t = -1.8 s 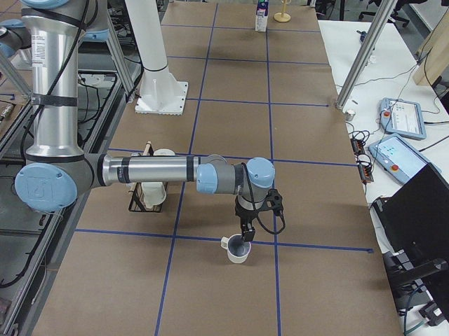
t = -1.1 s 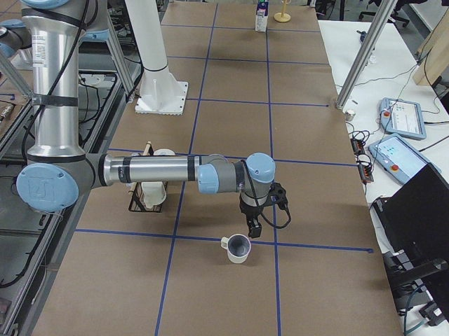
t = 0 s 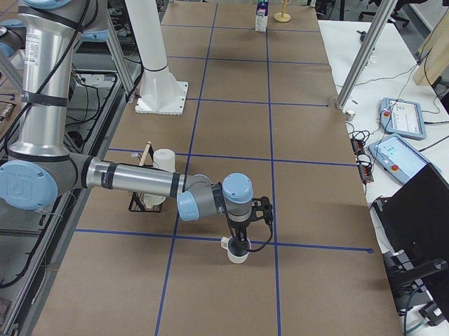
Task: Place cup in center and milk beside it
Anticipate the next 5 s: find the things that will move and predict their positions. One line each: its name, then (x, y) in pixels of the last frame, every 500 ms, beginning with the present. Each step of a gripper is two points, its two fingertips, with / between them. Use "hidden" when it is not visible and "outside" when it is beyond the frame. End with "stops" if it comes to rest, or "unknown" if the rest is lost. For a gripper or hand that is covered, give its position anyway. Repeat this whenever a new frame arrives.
white mug with gray interior: (237, 249) (241, 245) (245, 240) (249, 235) (269, 186) (272, 144) (258, 117) (239, 101) (236, 96) stops
left gripper: (243, 249)/(242, 243) (246, 243)/(244, 238) (248, 238)/(246, 234) (250, 233)/(248, 229) (270, 184)/(268, 179) (272, 141)/(271, 137) (258, 114)/(257, 110) (239, 96)/(239, 92) (236, 89)/(235, 86) (235, 85)/(234, 82) (243, 81)/(243, 78)

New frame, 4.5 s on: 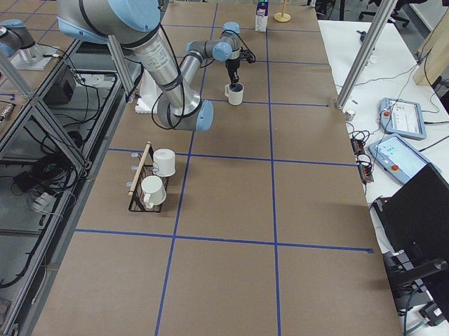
left gripper: (235, 85)/(234, 81) (244, 81)/(243, 77) (258, 121)/(258, 117) (273, 166)/(273, 161) (284, 206)/(284, 201) (273, 224)/(272, 218) (261, 241)/(261, 235) (251, 256)/(251, 251) stops

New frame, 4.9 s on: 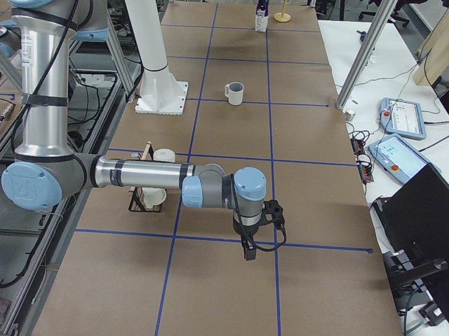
blue and white milk carton: (261, 16) (263, 18) (265, 21) (258, 34) (249, 50) (241, 66) (238, 71) (236, 72) stops
right gripper: (262, 9)/(262, 5) (264, 10)/(264, 6) (266, 11)/(266, 7) (260, 24)/(260, 20) (251, 40)/(251, 36) (242, 56)/(242, 52) (241, 58)/(241, 54) (242, 56)/(242, 52) (243, 54)/(243, 50) (250, 41)/(250, 37) outside

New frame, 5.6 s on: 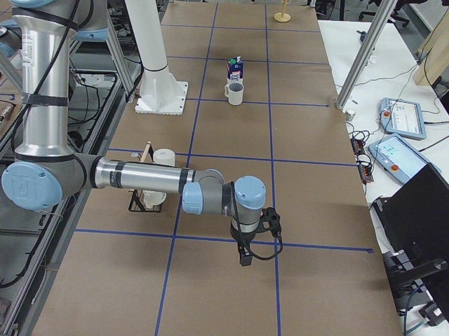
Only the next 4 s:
left gripper: (246, 265)/(246, 260) (247, 265)/(247, 259) (247, 265)/(247, 259) (247, 265)/(247, 259) (246, 264)/(246, 258) (247, 261)/(247, 255) (247, 258)/(247, 253) stops

